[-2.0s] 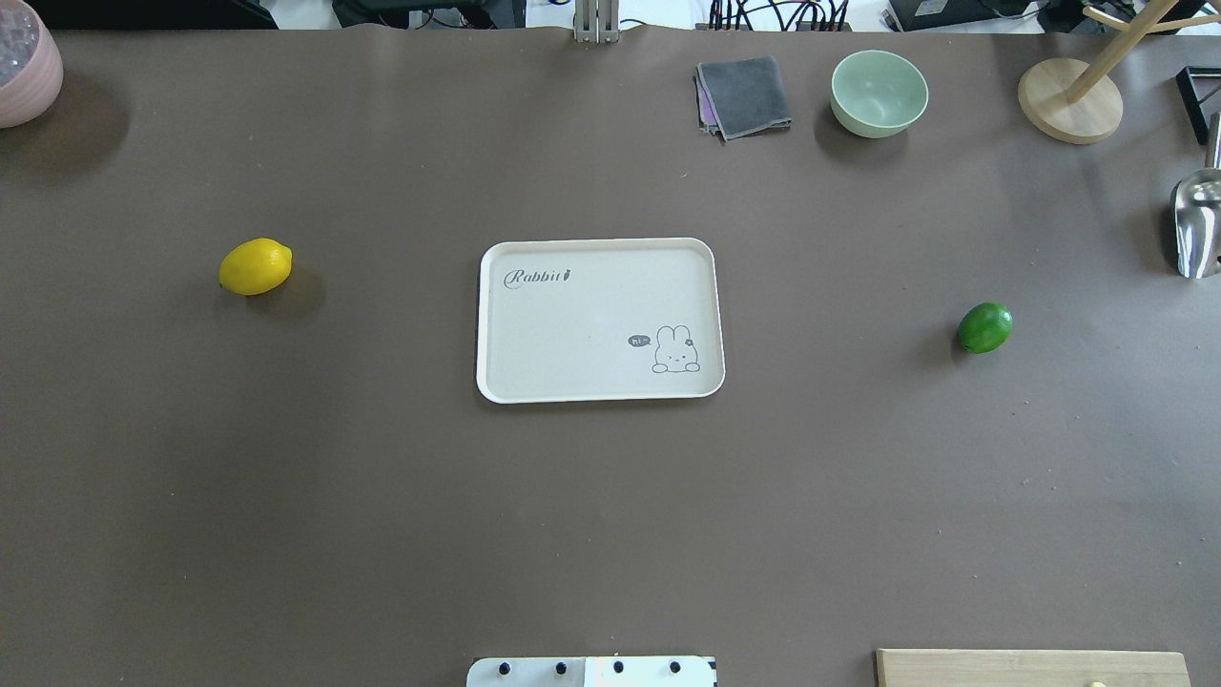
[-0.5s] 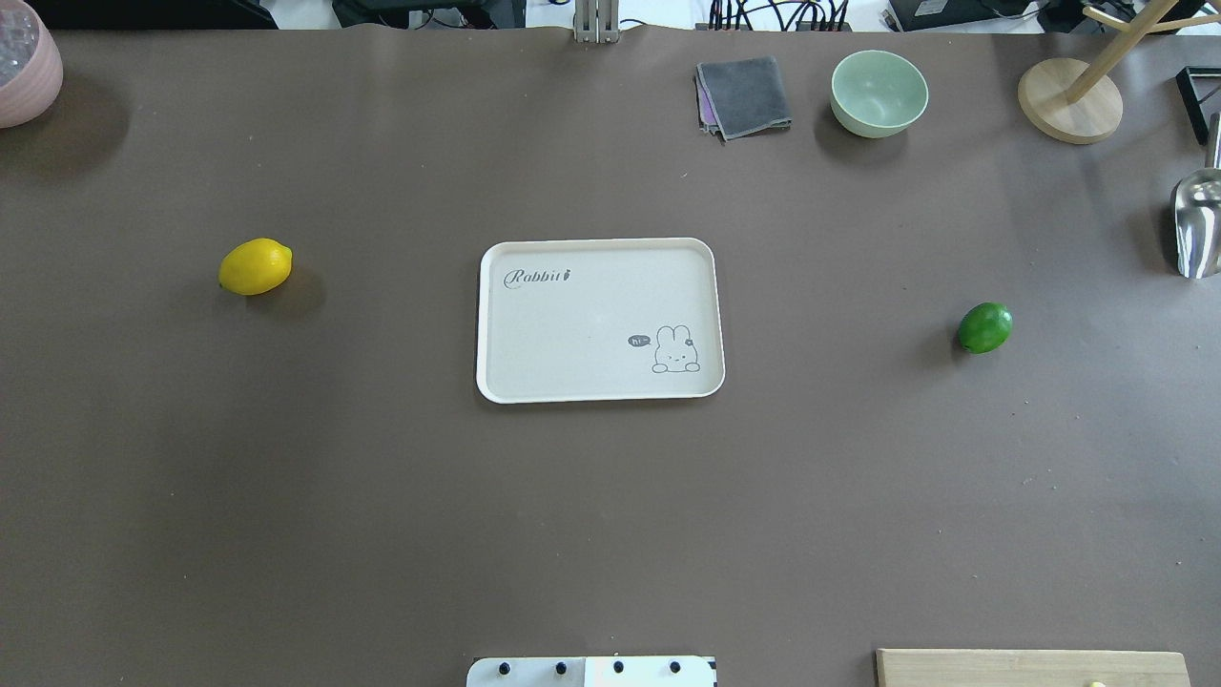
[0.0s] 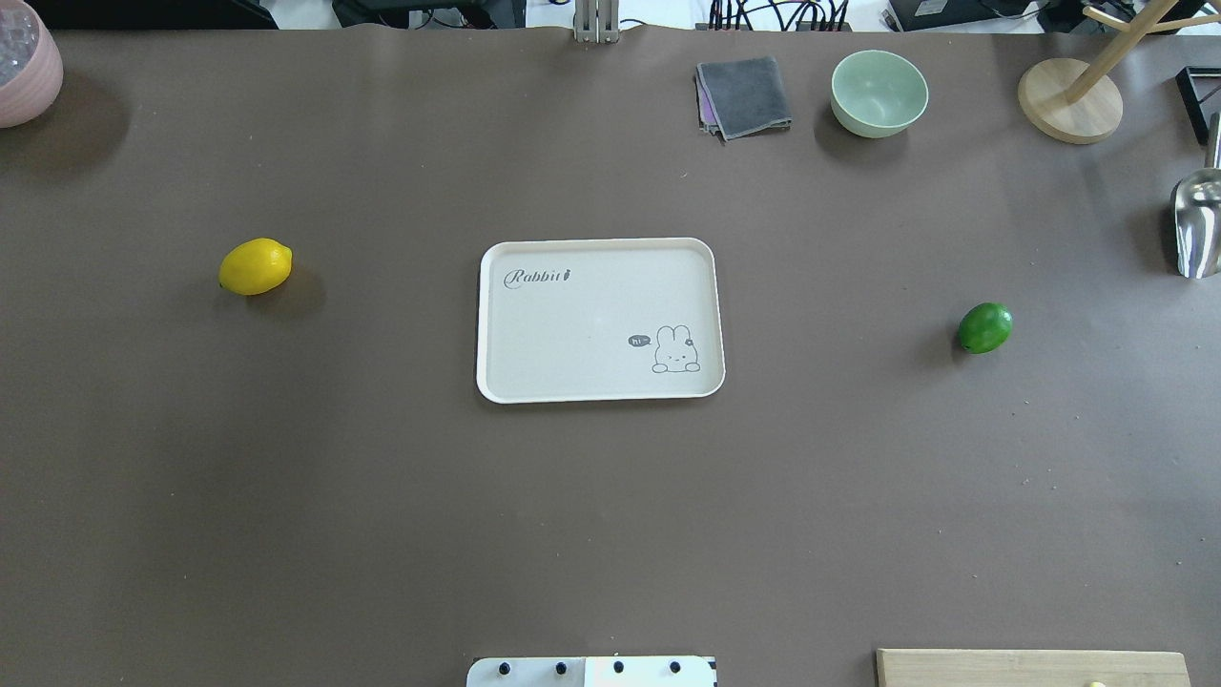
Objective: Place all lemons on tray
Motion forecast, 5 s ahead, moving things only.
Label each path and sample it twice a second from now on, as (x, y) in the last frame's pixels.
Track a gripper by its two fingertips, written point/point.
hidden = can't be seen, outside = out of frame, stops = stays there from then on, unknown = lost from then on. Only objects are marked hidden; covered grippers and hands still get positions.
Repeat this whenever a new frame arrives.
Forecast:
yellow lemon: (256, 267) (256, 267) (256, 267) (256, 267) (256, 267) (256, 267) (256, 267) (256, 267) (258, 267) (278, 260) (344, 263)
robot's left gripper: outside outside outside outside/(7, 242) (139, 213)/(184, 244) (220, 247)/(261, 280) (227, 232)/(270, 266) (225, 239)/(269, 274) (239, 256)/(278, 289) (256, 257)/(292, 277) (318, 259)/(359, 270)
robot's right gripper: outside outside outside (1150, 264)/(1219, 256) (1056, 261)/(1121, 247) (1037, 264)/(1101, 247) (1034, 267)/(1098, 249) stops

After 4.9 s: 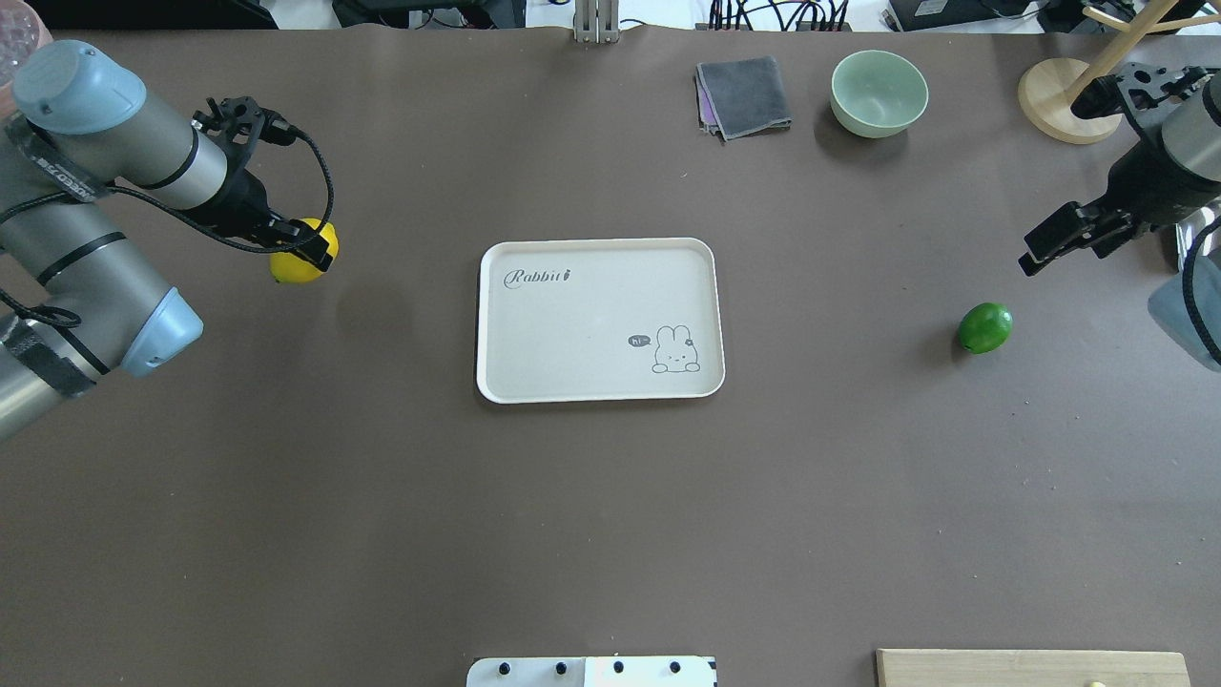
yellow lemon: (303, 250) (431, 294) (494, 335) (504, 349) (498, 337) (508, 324) stops
robot's left gripper: (290, 252)/(329, 266) (417, 296)/(461, 301) (471, 333)/(518, 336) (469, 341)/(531, 345) (424, 303)/(487, 308) (338, 235)/(400, 236) (239, 176)/(298, 183) (163, 171)/(216, 189) (157, 173)/(210, 192) (156, 177)/(208, 195) (158, 183)/(210, 202)
robot's right gripper: (1025, 269)/(1092, 252) (1024, 268)/(1092, 251) (1024, 268)/(1091, 251) (1024, 268)/(1091, 252) (1010, 277)/(1078, 261) (992, 282)/(1062, 268) (977, 297)/(1048, 284) (969, 314)/(1045, 313) (964, 306)/(1039, 329) (943, 310)/(1008, 340) (935, 319)/(973, 336)

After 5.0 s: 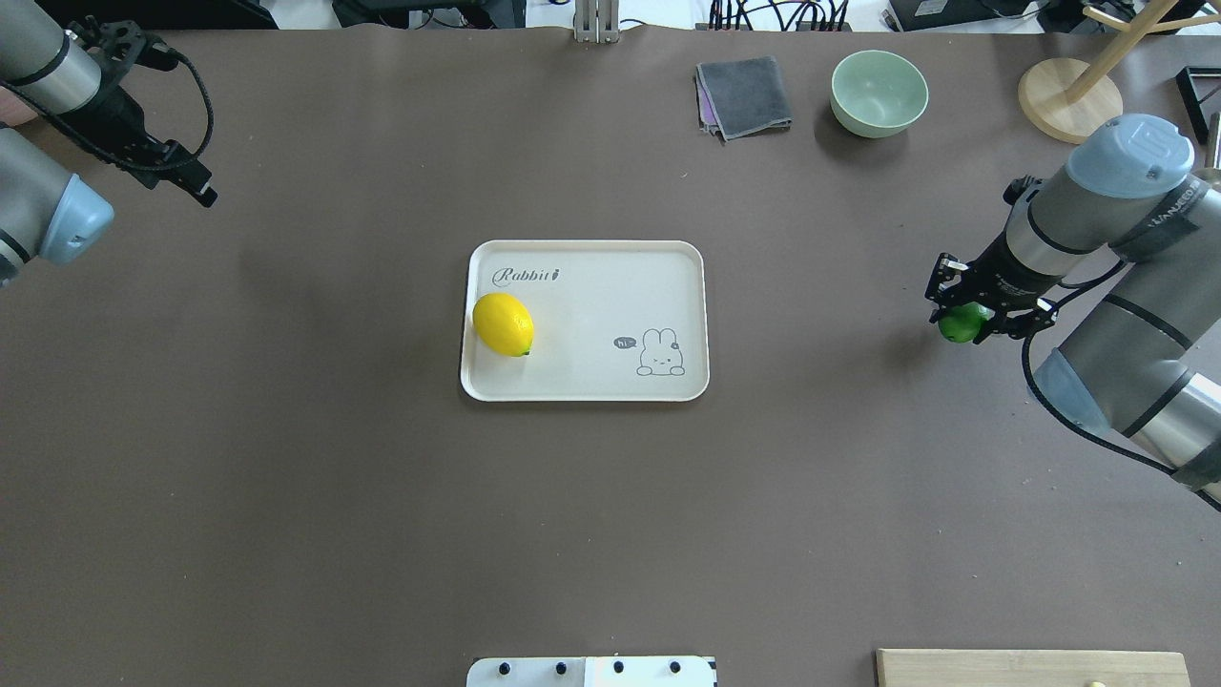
green lime: (965, 319) (854, 280) (749, 289) (708, 294) (604, 305) (586, 310) (573, 314) (559, 319) (562, 307) (564, 296) (565, 281)
robot's left gripper: (158, 183)/(210, 201) (157, 185)/(210, 203) (158, 184)/(211, 202) (158, 185)/(211, 202) (160, 187)/(214, 202) (160, 188)/(216, 202) (127, 159)/(185, 172) outside/(45, 151) outside outside outside
robot's right gripper: (936, 319)/(974, 337) (828, 282)/(867, 299) (719, 293)/(759, 307) (684, 295)/(724, 309) (668, 287)/(733, 308) (688, 279)/(752, 298) (777, 219)/(841, 236) (944, 189)/(1015, 193) (1143, 197)/outside outside outside

